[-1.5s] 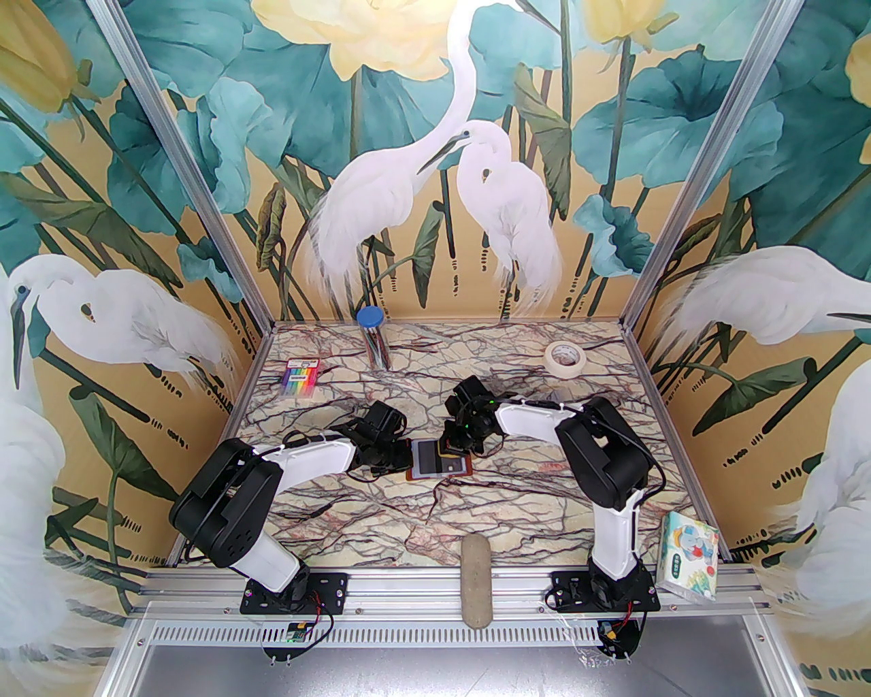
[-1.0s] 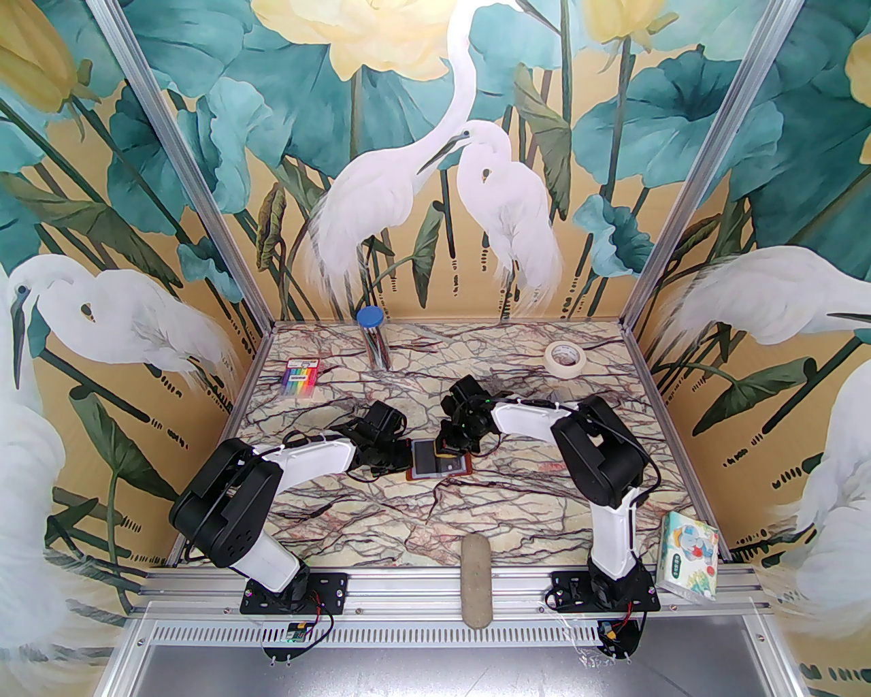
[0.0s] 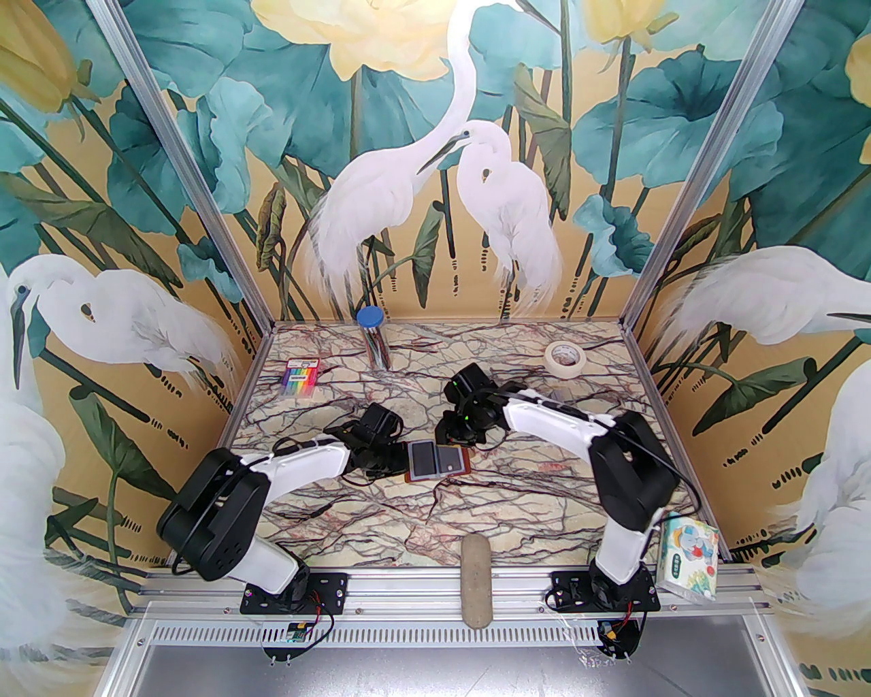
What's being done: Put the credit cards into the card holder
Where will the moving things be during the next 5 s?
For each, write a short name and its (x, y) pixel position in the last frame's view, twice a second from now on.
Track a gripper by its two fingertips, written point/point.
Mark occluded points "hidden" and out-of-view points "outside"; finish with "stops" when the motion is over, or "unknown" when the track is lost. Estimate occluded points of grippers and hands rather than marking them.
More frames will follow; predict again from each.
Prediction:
brown leather card holder: (437, 459) (437, 459) (437, 459) (437, 459) (437, 458) (438, 457) (442, 454) (448, 452) stops
left gripper: (408, 459)/(407, 463) (406, 464)/(404, 468) (405, 469)/(402, 474) (408, 464)/(399, 476) (413, 458)/(399, 475) (424, 453)/(408, 469) (436, 445)/(422, 459) (447, 441)/(434, 453) (453, 442)/(440, 452) (458, 442)/(447, 451) (460, 442)/(450, 451)
right gripper: (435, 434)/(438, 438) (446, 437)/(449, 441) (457, 439)/(459, 443) (459, 440)/(462, 444) (460, 440)/(463, 444) (460, 441)/(463, 445) (460, 441)/(463, 445) (460, 441)/(463, 445) (462, 441)/(465, 445) (464, 441)/(466, 445) (470, 440)/(473, 444)

